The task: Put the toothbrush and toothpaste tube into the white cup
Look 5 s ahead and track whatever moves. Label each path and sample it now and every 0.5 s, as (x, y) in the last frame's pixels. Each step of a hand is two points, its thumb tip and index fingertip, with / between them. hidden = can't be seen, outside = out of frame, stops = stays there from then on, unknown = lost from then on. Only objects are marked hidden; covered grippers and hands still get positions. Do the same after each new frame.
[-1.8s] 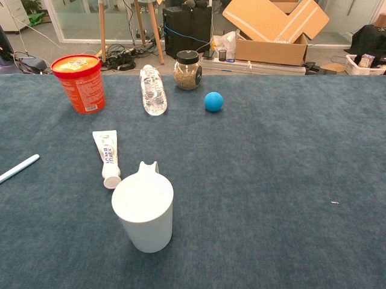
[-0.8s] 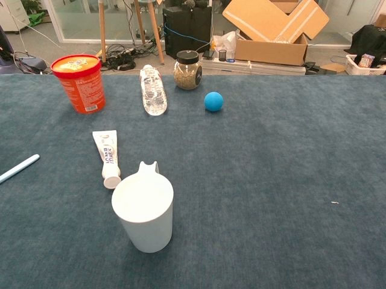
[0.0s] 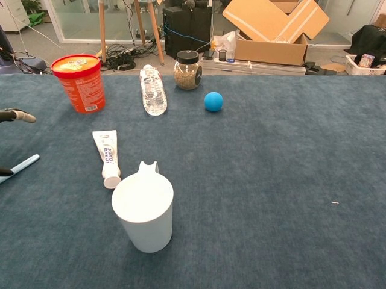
light blue toothbrush: (2, 178) (2, 178) (2, 178) (2, 178) (2, 178) (2, 175) (1, 171) (0, 166) stops
left robot hand: (13, 173)/(35, 120) (22, 176)/(44, 125) (17, 181)/(39, 132) (11, 183)/(32, 134) (7, 184)/(25, 135) (2, 182)/(20, 133) (0, 178)/(15, 129) (0, 173)/(13, 125) (5, 167)/(12, 135) (10, 164)/(8, 149) (9, 167)/(5, 153)

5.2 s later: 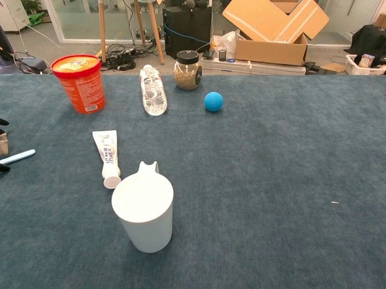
light blue toothbrush: (0, 163) (0, 161) (0, 161) (0, 160) (0, 156) (0, 135) (0, 103) (4, 73) (32, 63) (77, 62) (104, 80)
left robot hand: (9, 169)/(4, 155) (10, 164)/(4, 157) (8, 164)/(3, 158) (7, 164)/(1, 157) (4, 161)/(0, 153) (1, 143)/(0, 133) (0, 124)/(0, 113) (8, 89)/(8, 79) (42, 48)/(41, 42) (85, 34)/(84, 30) (112, 56)/(110, 51)

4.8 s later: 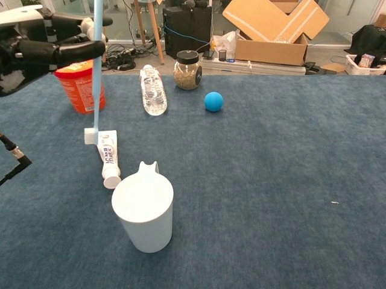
light blue toothbrush: (96, 70) (115, 95) (142, 104) (155, 127) (156, 141) (155, 153) (151, 157) (154, 171) (160, 203) (143, 219) (143, 219)
left robot hand: (104, 48)/(102, 43) (124, 69)/(122, 64) (151, 84)/(147, 78) (166, 102)/(162, 96) (167, 118)/(163, 111) (165, 133)/(162, 126) (159, 141)/(158, 134) (152, 138)/(158, 132) (142, 128)/(160, 124) (118, 116)/(140, 109) (63, 103)/(85, 110)

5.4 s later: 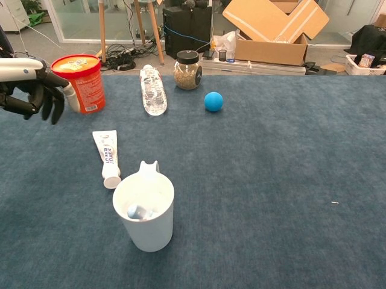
white toothpaste tube: (109, 158) (109, 158) (109, 158) (108, 158) (104, 158) (93, 158) (101, 158) (103, 158) (103, 159) (103, 160) (102, 163)
left robot hand: (40, 106)/(77, 111) (71, 109)/(98, 124) (95, 124)/(120, 142) (99, 137)/(122, 156) (88, 144)/(108, 164) (72, 142)/(89, 163) (79, 138)/(98, 160) (90, 145)/(108, 168) (81, 148)/(93, 171) (68, 149)/(75, 171) (58, 138)/(69, 160)

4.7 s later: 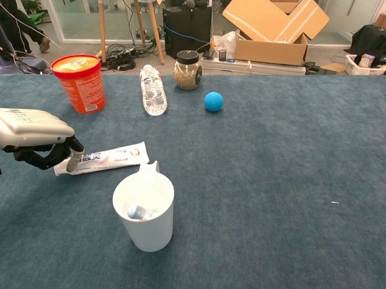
white toothpaste tube: (103, 160) (102, 165) (102, 166) (102, 166) (102, 166) (101, 166) (98, 164) (91, 158) (66, 143) (22, 123) (12, 106)
left robot hand: (63, 149)/(70, 170) (55, 132)/(68, 153) (61, 142)/(79, 138) (72, 156)/(91, 136) (79, 166)/(95, 148) (78, 168)/(87, 154) (75, 167)/(78, 154) (69, 159)/(69, 147) (45, 138)/(44, 126) (12, 114)/(10, 101) (0, 90)/(0, 76)

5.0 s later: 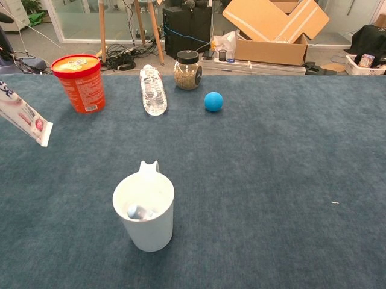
light blue toothbrush: (143, 219) (143, 219) (143, 219) (143, 219) (143, 219) (143, 219) (143, 219) (143, 219) (142, 217) (133, 213) (127, 210)
white toothpaste tube: (12, 106) (17, 102) (43, 103) (73, 103) (102, 112) (110, 133) (117, 154) (121, 167) (132, 177) (137, 182) (136, 183)
left robot hand: (0, 90)/(0, 76) (0, 82)/(0, 65) (30, 85)/(32, 66) (66, 88)/(70, 67) (99, 98)/(105, 77) (110, 124)/(117, 102) (115, 141)/(120, 122) (117, 158)/(123, 141) (123, 160)/(145, 149) (118, 147)/(158, 132) (98, 129)/(148, 105)

